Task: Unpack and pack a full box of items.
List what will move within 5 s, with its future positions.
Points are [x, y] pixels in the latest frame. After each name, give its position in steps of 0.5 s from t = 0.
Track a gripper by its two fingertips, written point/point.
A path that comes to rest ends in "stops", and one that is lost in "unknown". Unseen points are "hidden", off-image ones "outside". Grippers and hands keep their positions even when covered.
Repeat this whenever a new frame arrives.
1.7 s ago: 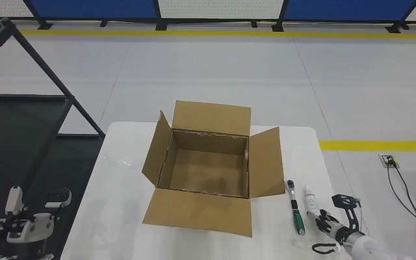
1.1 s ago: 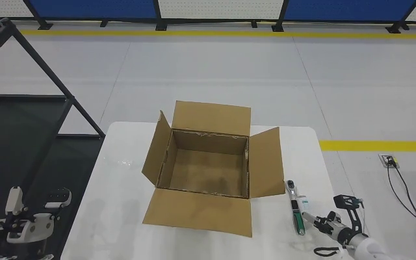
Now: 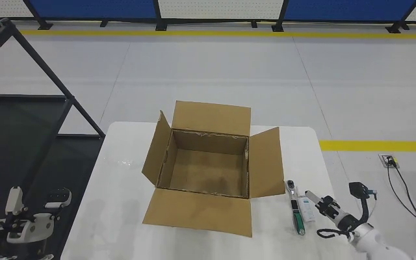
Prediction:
robot's left gripper: [63, 190]/[12, 189] [69, 190]/[24, 188] [67, 193]/[23, 190] [59, 198]/[11, 197] [54, 200]/[3, 201] [52, 201]/[1, 201] [53, 201]/[3, 202] [71, 194]/[27, 192] [74, 193]/[31, 190] stops
robot's right gripper: [305, 193]/[324, 201] [294, 173]/[293, 188] [289, 157]/[282, 180] [277, 148]/[269, 176] [269, 140]/[255, 167] [256, 144]/[246, 172] [275, 141]/[261, 166] [310, 175]/[307, 196] [312, 182]/[310, 202] [308, 187]/[342, 198] [301, 198]/[339, 198]

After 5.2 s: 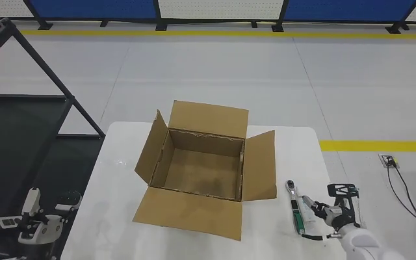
small white spray bottle: [306, 207] [308, 206] [311, 205] [305, 195] [293, 178] [263, 163] [209, 151] hidden hidden hidden hidden
robot's right gripper: [301, 198]/[339, 198] [295, 207]/[333, 203] [300, 206]/[321, 203] [306, 205]/[316, 204] [297, 183]/[307, 181] [243, 169]/[254, 162] [192, 155]/[203, 150] [190, 156]/[199, 152] stops

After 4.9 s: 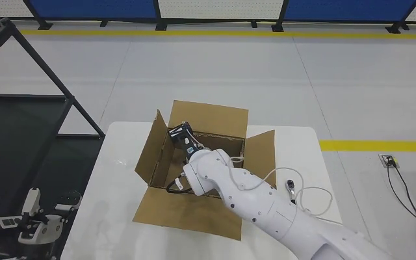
robot's right gripper: [190, 156]/[199, 152] [196, 168]/[204, 163] [202, 172]/[209, 167] [200, 177]/[211, 169] [189, 180]/[217, 160] [175, 164]/[206, 148] [174, 167]/[212, 152] [214, 163]/[265, 155] [294, 176]/[344, 190] [286, 195]/[326, 198] [288, 196]/[308, 197]

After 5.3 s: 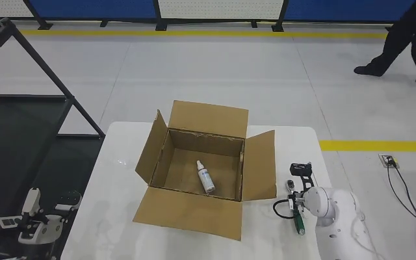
green-handled ratchet wrench: [295, 207] [295, 207] [302, 193] [303, 159] [270, 133] hidden hidden hidden hidden hidden hidden
robot's right gripper: [285, 197]/[303, 199] [288, 199]/[299, 200] [300, 187]/[301, 187] [311, 147]/[312, 148] [227, 123]/[229, 123] [188, 130]/[189, 129] [195, 154]/[196, 153] [206, 161]/[207, 160] [209, 165]/[210, 164] [207, 168]/[209, 167] [201, 168]/[211, 160]

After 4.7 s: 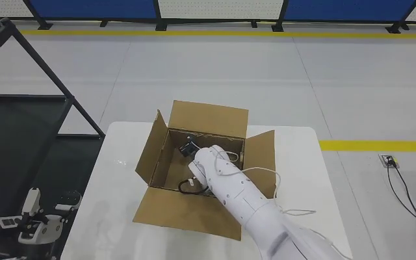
robot's left gripper: [74, 193]/[31, 190] [74, 193]/[31, 190] [74, 193]/[31, 190] [74, 193]/[31, 190] [74, 188]/[32, 183] [102, 161]/[80, 146] [104, 151]/[104, 151] [139, 151]/[139, 151] [155, 159]/[155, 159] [168, 152]/[168, 152] [168, 153]/[169, 153]
robot's right gripper: [204, 171]/[213, 163] [197, 166]/[207, 158] [193, 167]/[204, 160] [173, 187]/[208, 162] [171, 184]/[209, 158] [238, 139]/[244, 137] [245, 136]/[246, 136] [283, 143]/[283, 143] [260, 151]/[261, 151] [218, 152]/[219, 152] [220, 154]/[220, 154]

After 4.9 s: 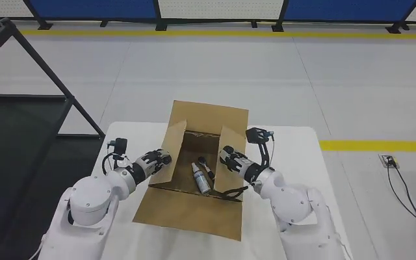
robot's left gripper: [168, 152]/[168, 152] [174, 160]/[174, 160] [176, 162]/[176, 162] [176, 159]/[176, 159] [155, 141]/[155, 140] [136, 156]/[131, 125] [134, 165]/[127, 132] [123, 187]/[116, 154] [127, 214]/[132, 182] [145, 212]/[147, 179] [148, 191]/[137, 157]
robot's right gripper: [219, 152]/[219, 152] [217, 158]/[218, 158] [219, 159]/[219, 159] [218, 156]/[218, 156] [238, 132]/[242, 135] [239, 127]/[256, 143] [236, 109]/[252, 124] [240, 100]/[245, 115] [240, 105]/[241, 114] [230, 112]/[234, 116] [225, 111]/[233, 115]

